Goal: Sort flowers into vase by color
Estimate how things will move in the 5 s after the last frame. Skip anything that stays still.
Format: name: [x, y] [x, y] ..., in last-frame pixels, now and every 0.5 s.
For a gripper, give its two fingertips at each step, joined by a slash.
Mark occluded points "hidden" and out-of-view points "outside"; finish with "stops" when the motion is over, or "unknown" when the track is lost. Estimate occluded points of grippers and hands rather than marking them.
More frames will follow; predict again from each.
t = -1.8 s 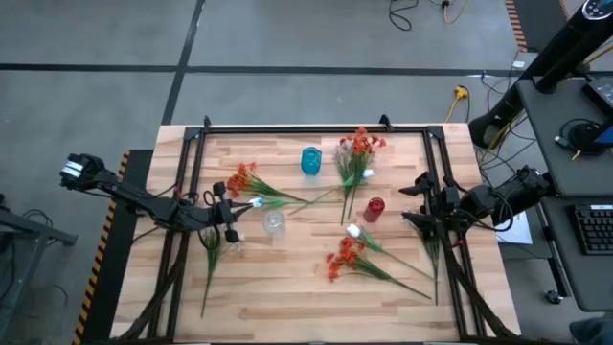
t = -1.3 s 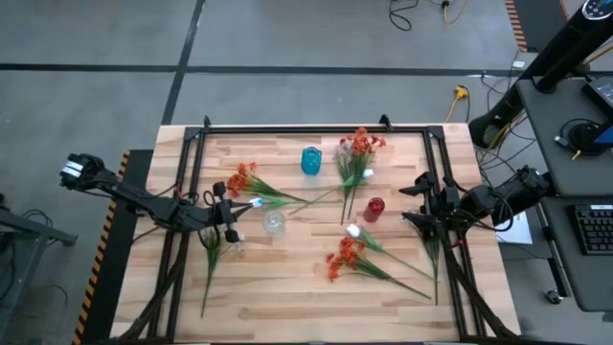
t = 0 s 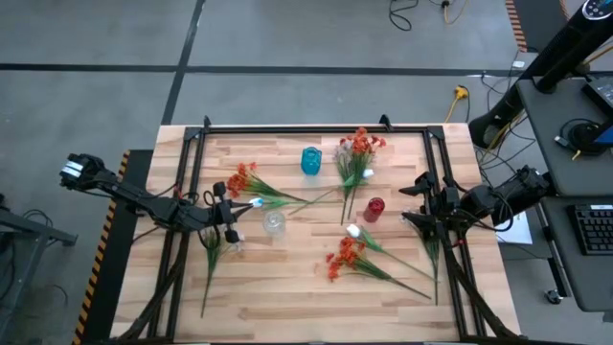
orange flower bunch: [362, 265] [362, 265] [362, 265] [362, 265] [362, 265] [362, 265] [362, 265] [362, 264] [362, 264] [362, 263] [359, 252]
robot's left gripper: [253, 206]/[253, 206] [254, 207]/[254, 207] [245, 200]/[245, 200] [250, 194]/[250, 194] [272, 197]/[272, 197] [276, 198]/[276, 198] stops
robot's right gripper: [396, 217]/[393, 196] [398, 216]/[393, 196] [392, 201]/[393, 183] [390, 196]/[396, 178] [382, 201]/[389, 182] [392, 257]/[395, 241] [392, 271]/[396, 254] [380, 280]/[384, 263] [376, 279]/[380, 268] [382, 272]/[383, 272] [372, 265]/[372, 264]

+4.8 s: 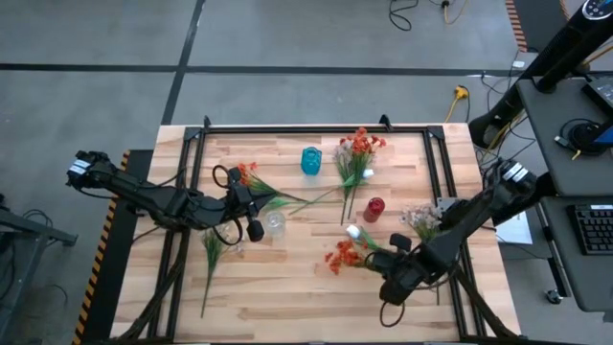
orange flower bunch: [362, 263] [353, 236] [345, 209] [340, 170] [337, 104] [326, 103] [319, 104] [317, 114] [315, 123] [310, 121] [310, 121]
robot's left gripper: [277, 194]/[277, 194] [278, 193]/[278, 193] [280, 194]/[280, 194] [266, 183]/[266, 183] [261, 174]/[261, 174] [261, 174]/[261, 174] [261, 174]/[261, 174] [261, 174]/[261, 174] [261, 174]/[261, 174] [263, 176]/[263, 176] [255, 212]/[255, 212]
robot's right gripper: [379, 271]/[380, 271] [358, 262]/[358, 262] [339, 257]/[339, 257] [324, 175]/[324, 175] [324, 122]/[324, 122] [311, 121]/[311, 121] [311, 121]/[311, 121] [310, 127]/[312, 123] [313, 135]/[319, 127] [328, 143]/[336, 133] [344, 154]/[352, 143]

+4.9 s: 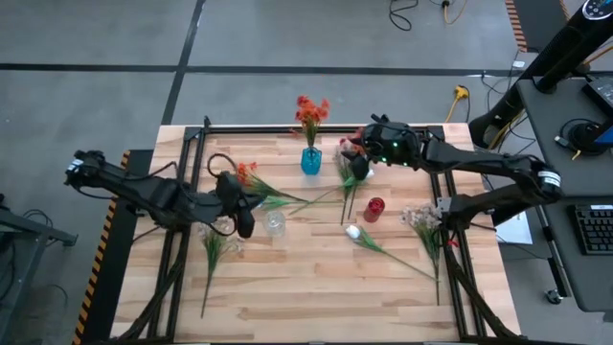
pale lilac flower bunch: [215, 250] [215, 250] [215, 250] [215, 250] [215, 250] [215, 250] [218, 249] [232, 240] [252, 227] [283, 220] [310, 211]
robot's left gripper: [265, 199]/[265, 199] [225, 246]/[225, 246] [210, 262]/[218, 266] [200, 268]/[213, 273] [206, 265]/[218, 270] [212, 267]/[216, 269] [211, 265]/[211, 265] [211, 262]/[211, 262] [238, 230]/[238, 230] [264, 226]/[264, 227] [304, 218]/[304, 218]
robot's right gripper: [342, 152]/[349, 141] [348, 157]/[355, 146] [351, 164]/[358, 153] [368, 173]/[376, 163] [374, 177]/[381, 167] [373, 182]/[380, 172] [373, 182]/[380, 172] [372, 189]/[378, 178] [363, 196]/[367, 184] [352, 215]/[352, 200] [350, 216]/[349, 199]

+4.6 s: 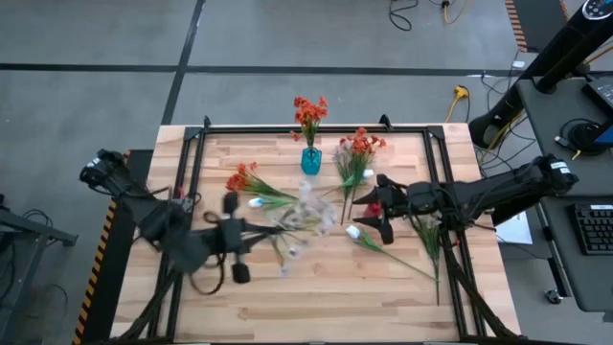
pale lilac flower bunch: [298, 223] [313, 208] [306, 191] [311, 189] [315, 185] [320, 183] [342, 170] [377, 157] [399, 154] [399, 156] [393, 160]
robot's left gripper: [277, 229]/[277, 229] [305, 211]/[305, 211] [304, 200]/[304, 200] [307, 201]/[307, 201] [309, 200]/[309, 200] [309, 196]/[311, 206] [286, 184]/[291, 200] stops
robot's right gripper: [352, 218]/[352, 203] [348, 215]/[347, 199] [325, 218]/[324, 197] [304, 211]/[305, 189] [296, 198]/[298, 185] [298, 195]/[298, 194] [327, 182]/[327, 181] [368, 165]/[368, 164] [382, 165]/[382, 165] [381, 166]/[382, 166] [375, 174]/[375, 173]

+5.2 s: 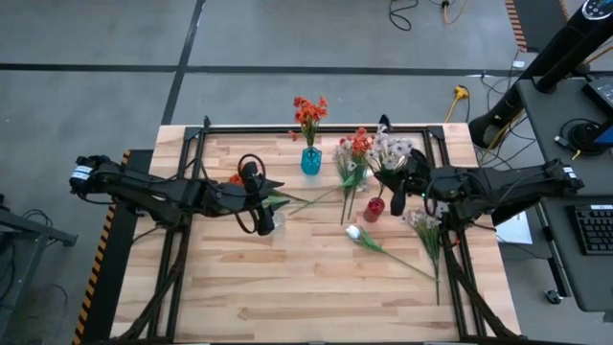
pale lilac flower bunch: [388, 162] [384, 168] [375, 178] stops
robot's left gripper: [284, 185]/[289, 200] [284, 185]/[289, 200] [284, 186]/[289, 200] [284, 187]/[289, 201] [306, 201]/[309, 216] [321, 189]/[325, 202] [323, 186]/[327, 197] [323, 187]/[327, 197] [323, 189]/[326, 196] stops
robot's right gripper: [373, 174]/[374, 174] [374, 178]/[377, 172] [377, 182]/[383, 172] [385, 184]/[392, 175] [392, 181]/[400, 172] stops

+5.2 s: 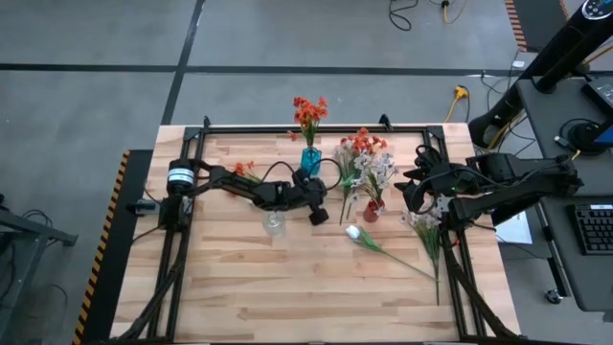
robot's left gripper: [326, 193]/[326, 195] [329, 193]/[330, 197] [328, 187]/[329, 193] [326, 188]/[328, 194] [326, 191]/[326, 191] [327, 193]/[327, 193] [328, 191]/[328, 191] [323, 193]/[323, 193] [323, 192]/[324, 196] [296, 193]/[297, 200] [270, 188]/[271, 194]

